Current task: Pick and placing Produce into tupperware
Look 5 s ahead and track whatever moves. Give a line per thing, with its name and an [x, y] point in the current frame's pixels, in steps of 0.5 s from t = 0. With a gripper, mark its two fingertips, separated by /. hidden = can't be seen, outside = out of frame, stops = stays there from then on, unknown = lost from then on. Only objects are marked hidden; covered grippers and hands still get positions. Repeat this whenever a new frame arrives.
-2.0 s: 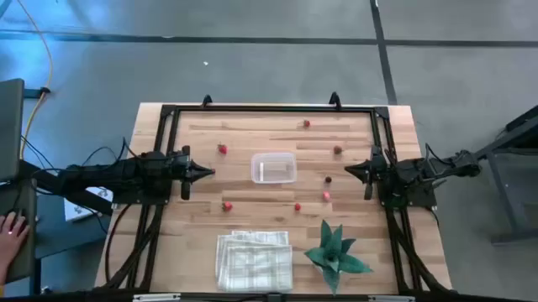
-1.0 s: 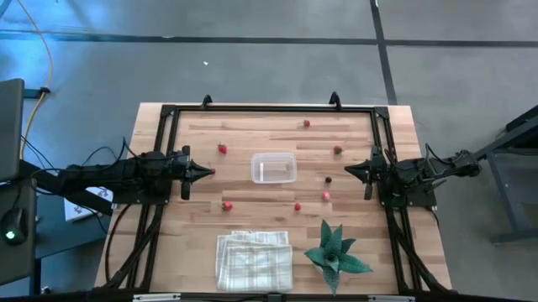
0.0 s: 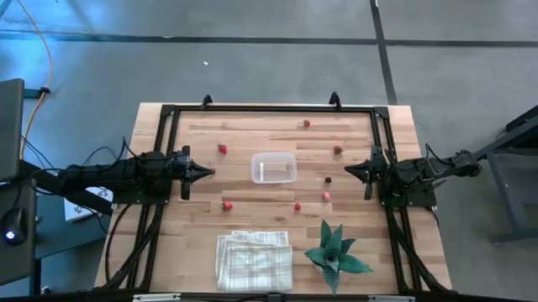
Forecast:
robot's left gripper: [212, 172]/[212, 173] [212, 172]/[212, 172] [211, 155]/[211, 155] [212, 159]/[212, 159] [214, 168]/[214, 168] [220, 167]/[224, 169] [204, 163]/[216, 166] [206, 163]/[218, 165] [200, 165]/[211, 168] [206, 167]/[217, 168] [209, 163]/[220, 164]
robot's right gripper: [344, 168]/[344, 168] [344, 168]/[344, 168] [345, 164]/[345, 164] [357, 139]/[357, 139] [356, 138]/[356, 138] [362, 131]/[363, 129] [372, 120]/[375, 115] [367, 115]/[372, 109] stops

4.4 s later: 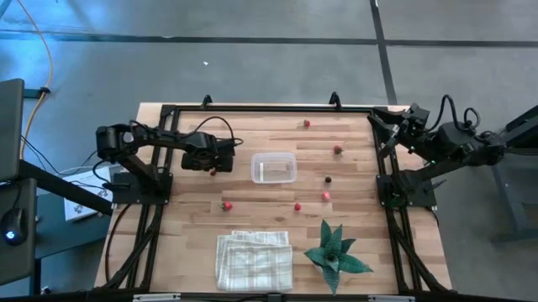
dark red grape: [213, 172] [213, 172] [213, 173] [213, 173] [214, 173] [244, 149] [261, 164] hidden [269, 176] stops
robot's left gripper: [204, 169]/[215, 170] [212, 162]/[222, 163] [210, 164]/[220, 165] [211, 165]/[220, 167] [217, 165]/[217, 165] [256, 139]/[256, 139] [277, 156]/[277, 156] [273, 164]/[274, 164] [268, 156]/[273, 164] [252, 130]/[259, 142] [238, 119]/[245, 133]
robot's right gripper: [367, 116]/[372, 110] [368, 114]/[373, 108] [368, 113]/[374, 108] [369, 112]/[375, 107] [369, 112]/[375, 106] [371, 110]/[377, 105] [369, 110]/[376, 105] [362, 112]/[368, 108] [360, 113]/[366, 109] [347, 153]/[354, 150] [325, 168]/[332, 165]

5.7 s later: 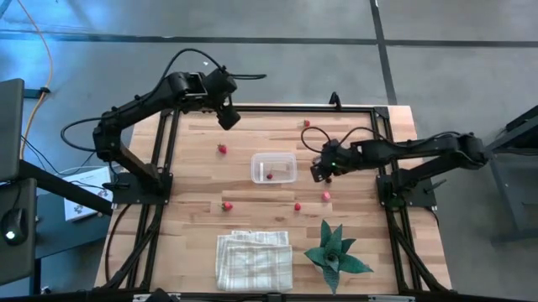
dark blackberry: [328, 180] [328, 180] [328, 180] hidden hidden hidden hidden hidden hidden [279, 178] [280, 178]
robot's right gripper: [316, 170]/[322, 167] [317, 172]/[324, 170] [320, 178]/[326, 175] [321, 180]/[327, 177] [318, 174]/[318, 174] [290, 148]/[290, 148] [276, 166]/[276, 166] [276, 172]/[278, 169] [295, 151]/[299, 143] [335, 144]/[343, 139] [337, 161]/[345, 159]

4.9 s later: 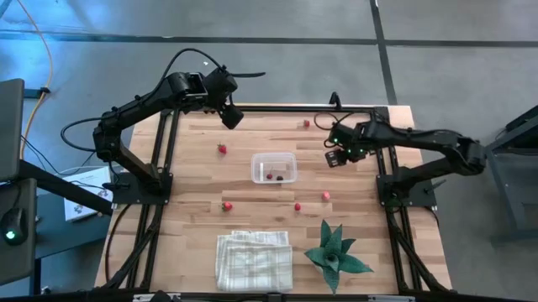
red strawberry: hidden hidden hidden hidden hidden hidden hidden [335, 149] [332, 146] [313, 134] [288, 144]
robot's right gripper: [339, 161]/[347, 159] [339, 158]/[347, 156] [336, 154]/[343, 152] [334, 157]/[341, 155] [335, 155]/[342, 153] [340, 154]/[346, 149] [341, 153]/[346, 147] [339, 155]/[343, 149] [338, 153]/[338, 153] [313, 133]/[313, 133] [290, 153]/[290, 153]

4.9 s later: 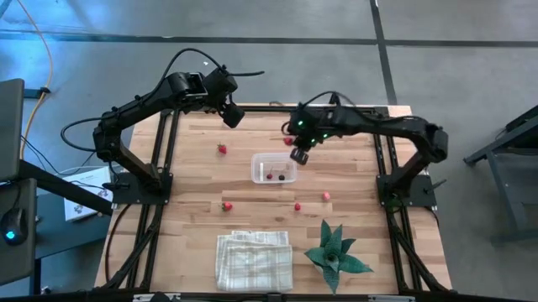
red strawberry: [289, 141] [282, 157] [277, 167] stops
robot's left gripper: [221, 98]/[232, 108] [219, 102]/[231, 112] [219, 110]/[230, 121] [219, 148]/[225, 163] [218, 192]/[222, 206] [219, 196]/[219, 210] [219, 198]/[217, 212] [222, 199]/[219, 213] [225, 201]/[222, 215] [224, 200]/[222, 215] [221, 205]/[220, 214]
robot's right gripper: [293, 146]/[293, 146] [285, 169]/[285, 168] [285, 169]/[286, 163] [293, 144]/[296, 138] [300, 133]/[302, 127] stops

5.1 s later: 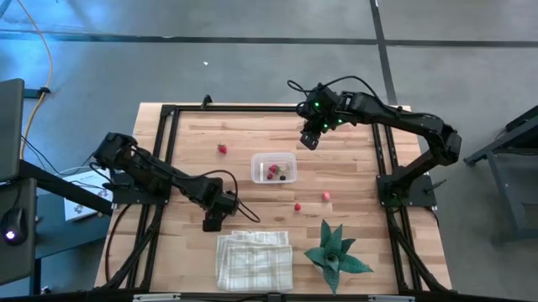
robot's left gripper: [219, 205]/[218, 213] [222, 205]/[222, 213] [222, 208]/[222, 209] [240, 192]/[240, 192] [260, 154]/[260, 154] [263, 170]/[263, 170] [262, 166]/[262, 174] [250, 149]/[254, 163] [247, 144]/[249, 158] stops
robot's right gripper: [301, 133]/[304, 127] [302, 133]/[305, 127] [302, 133]/[305, 127] [304, 133]/[307, 128] [316, 116]/[320, 111] [320, 113]/[325, 108] [323, 120]/[328, 116] [331, 153]/[337, 150] [323, 197]/[330, 196] [323, 194]/[329, 193] [323, 203]/[329, 201]

